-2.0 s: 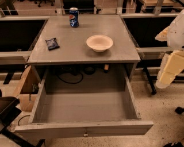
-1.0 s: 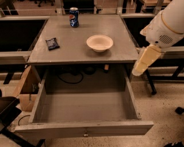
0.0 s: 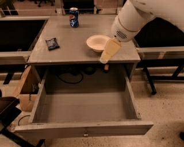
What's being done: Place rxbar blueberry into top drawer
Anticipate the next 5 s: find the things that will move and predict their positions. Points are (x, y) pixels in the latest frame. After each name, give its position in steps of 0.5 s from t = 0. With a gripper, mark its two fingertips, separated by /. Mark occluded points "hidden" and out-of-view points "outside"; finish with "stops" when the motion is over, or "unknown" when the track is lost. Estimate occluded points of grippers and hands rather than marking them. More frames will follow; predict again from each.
robot gripper: (103, 62)/(114, 27) (102, 61)/(114, 26) (93, 53)/(105, 21) (77, 41)/(90, 15) (62, 35)/(85, 17) (60, 35)/(84, 18) (57, 36)/(80, 22) (48, 37)/(72, 26) (39, 39)/(67, 29) (41, 45)/(67, 34) (42, 47)/(66, 37)

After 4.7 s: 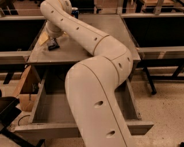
dark blue rxbar blueberry bar: (53, 44) (53, 44) (53, 44) (53, 44) (53, 43) (59, 34) (65, 24) (72, 21) (76, 30) (76, 30) (74, 46)
robot gripper: (41, 46)/(66, 36) (43, 48)/(65, 38) (44, 47)/(63, 39) (46, 45)/(60, 39) (47, 44)/(57, 40) (52, 33)/(62, 29) (57, 23)/(67, 19) (64, 18)/(75, 15) (68, 26)/(80, 23) (68, 26)/(79, 23) (65, 42)/(76, 39)

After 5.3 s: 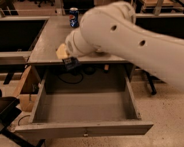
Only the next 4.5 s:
dark blue rxbar blueberry bar: (71, 62) (70, 83) (74, 100) (81, 102) (85, 99) (85, 100) (85, 103) (85, 102) (84, 102) (83, 101)
robot gripper: (61, 59)/(73, 55) (60, 81)/(72, 77) (66, 98)/(76, 94) (73, 100)/(83, 96) (78, 96)/(88, 94) (78, 96)/(88, 93) (78, 96)/(91, 92) (72, 93)/(92, 87) (67, 91)/(92, 82) (63, 89)/(93, 78)

